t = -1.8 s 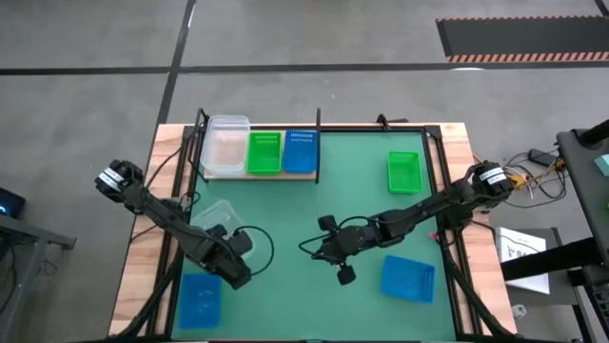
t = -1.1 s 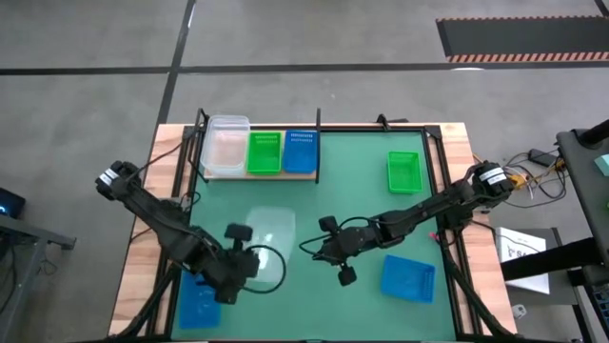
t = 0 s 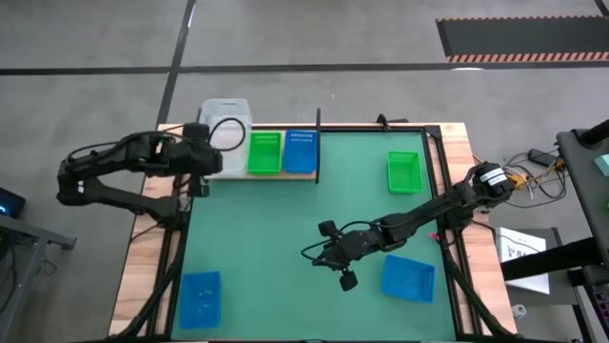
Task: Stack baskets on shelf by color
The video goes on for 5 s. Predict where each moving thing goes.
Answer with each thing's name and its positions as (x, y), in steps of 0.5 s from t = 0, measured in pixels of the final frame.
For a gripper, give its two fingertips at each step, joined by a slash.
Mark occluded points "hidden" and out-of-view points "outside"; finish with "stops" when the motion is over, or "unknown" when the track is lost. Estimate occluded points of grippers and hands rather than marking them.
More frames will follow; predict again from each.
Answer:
robot's left gripper: (218, 158)/(218, 158) (218, 161)/(218, 161) (218, 158)/(218, 158) (218, 156)/(218, 156) (219, 155)/(219, 155) (219, 154)/(219, 154) (219, 154)/(219, 154) (218, 153)/(218, 157) (217, 152)/(217, 158) (223, 156)/(224, 162) (241, 167)/(242, 174)

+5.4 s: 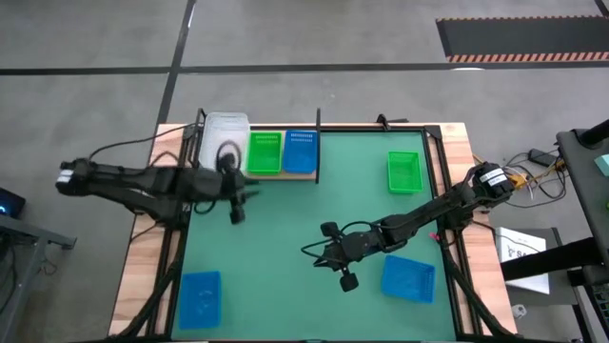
blue plastic basket: (408, 279) (408, 279) (408, 279) (408, 279) (408, 279) (409, 281) (410, 282) (392, 275) (363, 262) (349, 252) (329, 235)
robot's left gripper: (259, 182)/(261, 189) (274, 214)/(274, 222) (276, 236)/(275, 244) stops
robot's right gripper: (314, 265)/(314, 265) (313, 263)/(313, 263) (371, 219)/(371, 219) (399, 271)/(402, 264) (388, 266)/(388, 257) (387, 265)/(385, 257) (388, 273)/(386, 265) (378, 269)/(375, 263) (347, 226)/(348, 224) (351, 266)/(349, 259) (326, 225)/(326, 225)

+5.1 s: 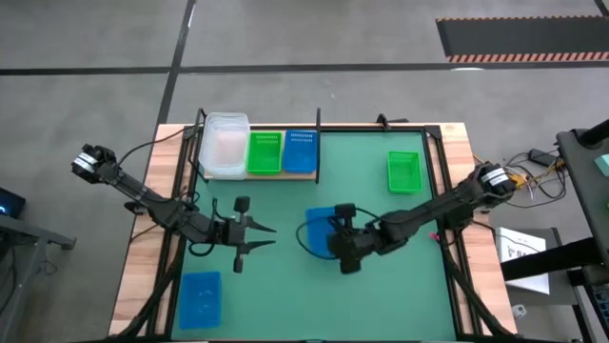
blue plastic basket: (324, 232) (324, 232) (324, 232) (309, 236) (292, 190) (292, 151) (299, 146) stops
robot's left gripper: (275, 232)/(274, 240) (276, 233)/(275, 240) (275, 231)/(275, 239) (269, 220)/(269, 228) (241, 195)/(242, 203) stops
robot's right gripper: (327, 235)/(327, 235) (330, 260)/(329, 254) (322, 262)/(322, 253) (310, 262)/(310, 262) (285, 220)/(285, 220) (280, 162)/(280, 162) (288, 161)/(288, 160) stops

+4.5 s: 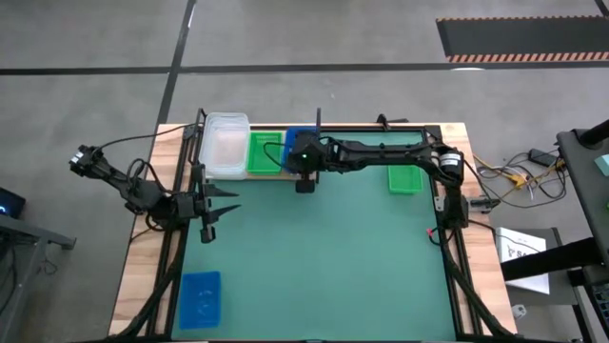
robot's left gripper: (238, 195)/(239, 203) (238, 196)/(239, 203) (238, 195)/(239, 203) (238, 195)/(239, 203) (237, 195)/(238, 203) (238, 196)/(239, 204) (239, 196)/(240, 204) (238, 196)/(239, 203) (244, 199)/(245, 207) (254, 206)/(255, 214) (268, 225)/(268, 232)
robot's right gripper: (290, 161)/(290, 161) (289, 163)/(289, 162) (287, 165)/(287, 162) (290, 169)/(290, 169) (285, 158)/(285, 158) (289, 158)/(289, 158) (289, 166)/(289, 166) (297, 170)/(297, 170) (294, 197)/(294, 197) (309, 223)/(309, 223) (311, 237)/(311, 237)

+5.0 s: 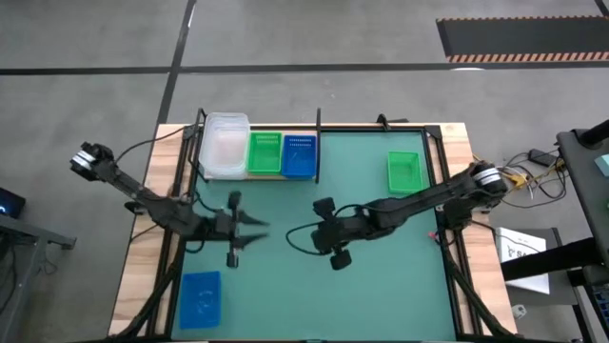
blue plastic basket: (200, 300) (200, 300) (200, 297) (204, 284) (205, 280) (206, 281) (207, 281) (206, 282) (208, 281) (230, 271) (273, 225)
robot's left gripper: (268, 225)/(268, 232) (233, 297)/(234, 301) (203, 330)/(202, 337) (197, 325)/(195, 336) (190, 312)/(189, 324) (195, 298)/(192, 309) (201, 298)/(199, 305) (204, 301)/(201, 311) (217, 304)/(214, 312) (238, 297)/(238, 298) (278, 249)/(278, 249)
robot's right gripper: (311, 237)/(311, 237) (314, 229)/(314, 229) (314, 229)/(314, 229) (315, 229)/(315, 229) (315, 229)/(315, 229) (315, 229)/(315, 229) (318, 230)/(318, 230) (319, 230)/(319, 230) (319, 230)/(319, 230) (321, 231)/(321, 231) (332, 231)/(332, 231)

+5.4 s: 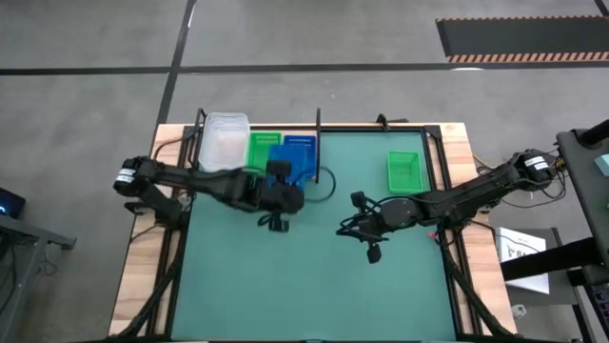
blue plastic basket: (286, 171) (291, 151) (293, 150) (295, 150) (296, 150) stops
robot's left gripper: (295, 194)/(295, 194) (300, 171)/(300, 171) (303, 171)/(303, 171) (303, 165)/(303, 165) (304, 161)/(305, 165) (299, 167)/(299, 173) (305, 162)/(307, 167) (307, 159)/(309, 163) (307, 159)/(309, 163) (306, 216)/(305, 221) (275, 217)/(274, 223)
robot's right gripper: (336, 233)/(336, 233) (336, 233)/(336, 233) (336, 233)/(336, 233) (336, 233)/(336, 233) (336, 233)/(336, 233) (337, 233)/(337, 233) (337, 233)/(337, 233) (337, 233)/(337, 233) (337, 233)/(337, 233) (338, 233)/(338, 233) (359, 201)/(359, 201)

